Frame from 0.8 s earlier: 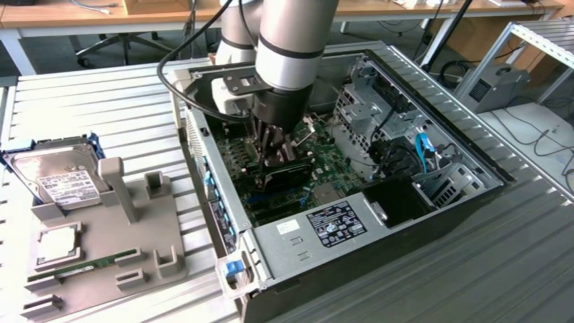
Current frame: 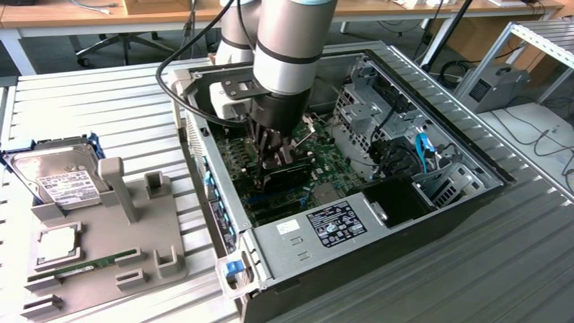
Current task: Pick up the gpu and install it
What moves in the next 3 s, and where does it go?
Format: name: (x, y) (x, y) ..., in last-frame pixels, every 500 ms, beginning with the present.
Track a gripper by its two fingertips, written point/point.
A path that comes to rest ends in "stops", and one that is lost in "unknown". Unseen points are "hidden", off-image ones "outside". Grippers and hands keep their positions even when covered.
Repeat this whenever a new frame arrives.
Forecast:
gripper: (265, 171)/(265, 172) (263, 173)/(264, 174) (263, 174)/(263, 174) (264, 173)/(264, 173) (271, 169)/(271, 169) (283, 166)/(283, 166) (291, 163)/(291, 164)

